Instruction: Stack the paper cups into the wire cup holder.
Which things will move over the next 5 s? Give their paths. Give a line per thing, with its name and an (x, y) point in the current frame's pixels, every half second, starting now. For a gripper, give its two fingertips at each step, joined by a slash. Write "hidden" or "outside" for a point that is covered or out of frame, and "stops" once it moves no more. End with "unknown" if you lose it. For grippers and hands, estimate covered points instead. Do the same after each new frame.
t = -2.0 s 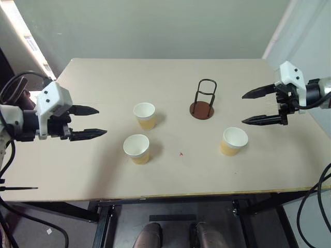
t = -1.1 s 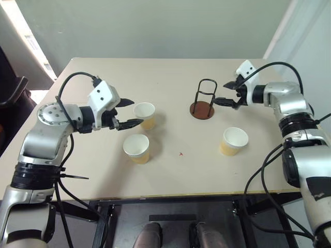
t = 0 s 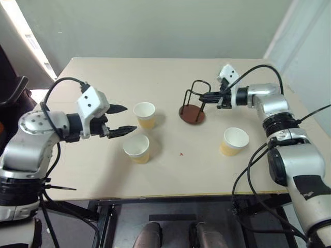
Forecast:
wire cup holder with wooden base: (194, 104) (186, 143) (183, 147) stops
yellow paper cup: (234, 141) (232, 140) (232, 140) (232, 140) (232, 140) (232, 139) (215, 95) (189, 122) (186, 141) (185, 146) (185, 146)
left gripper: (128, 109)/(137, 127) (133, 124)/(138, 145) (136, 125)/(141, 145) (149, 127)/(153, 148) (154, 131)/(159, 152) (154, 126)/(162, 145) (147, 125)/(156, 143) (144, 126)/(153, 144) (140, 126)/(149, 144) (126, 120)/(131, 139) (138, 132)/(140, 144)
right gripper: (200, 96)/(199, 99) (194, 135)/(195, 138) (187, 134)/(192, 151) (234, 128)/(240, 151) (228, 134)/(231, 154) (231, 141)/(228, 147) (219, 98)/(213, 106) (193, 125)/(189, 133) (188, 123)/(192, 140) (191, 103)/(192, 132) (178, 109)/(179, 137)

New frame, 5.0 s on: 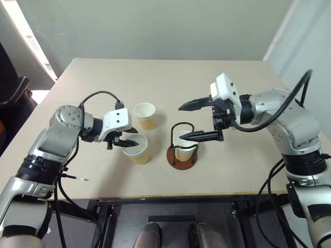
wire cup holder with wooden base: (183, 147) (185, 148) (185, 148) (186, 148) (189, 148) (190, 148) stops
yellow paper cup: (185, 146) (188, 146) (188, 146) (189, 146) (191, 146) (192, 146) (193, 146) stops
yellow paper cup: (137, 149) (141, 134) (171, 127) (185, 128) (188, 135) (193, 141) stops
yellow paper cup: (145, 115) (148, 115) (148, 115) (150, 115) (153, 115) (153, 115) (155, 115) (157, 115) (162, 105) (167, 93) (186, 90)
left gripper: (138, 132)/(140, 144) (145, 123)/(144, 125) (178, 113)/(179, 117) (194, 109)/(194, 116) (201, 107)/(197, 121) (200, 90)/(197, 106) (176, 100)/(175, 114) (153, 111)/(153, 122) (160, 105)/(159, 112) (167, 97)/(166, 98) (181, 93)/(183, 99)
right gripper: (178, 109)/(179, 137) (195, 110)/(197, 137) (220, 108)/(218, 133) (231, 109)/(227, 133) (231, 109)/(227, 133) (228, 110)/(223, 134) (222, 112)/(219, 136) (217, 114)/(215, 138) (224, 112)/(220, 137) (231, 112)/(227, 137) (239, 109)/(235, 135)

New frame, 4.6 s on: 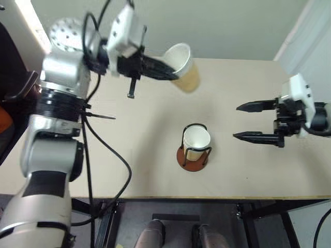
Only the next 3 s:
wire cup holder with wooden base: (192, 149) (192, 149) (192, 149) (192, 149) (192, 149) (188, 148) (186, 148)
yellow paper cup: (195, 146) (195, 146) (195, 146) (195, 146) (194, 146) (191, 146) (188, 145)
yellow paper cup: (195, 142) (195, 142) (195, 142) (195, 142) (195, 142) (192, 142) (189, 142)
yellow paper cup: (182, 68) (187, 96) (193, 125) (193, 132) (195, 139) (192, 139) (189, 138)
left gripper: (176, 71)/(179, 78) (182, 98)/(184, 104) (189, 125)/(190, 130) (191, 126)/(187, 138) (175, 121)/(167, 146) (131, 131)/(130, 153) (121, 133)/(123, 154)
right gripper: (236, 109)/(233, 135) (239, 109)/(236, 135) (243, 108)/(238, 135) (241, 109)/(236, 136) (234, 110)/(232, 135) (231, 115)/(233, 136) (233, 120)/(234, 139)

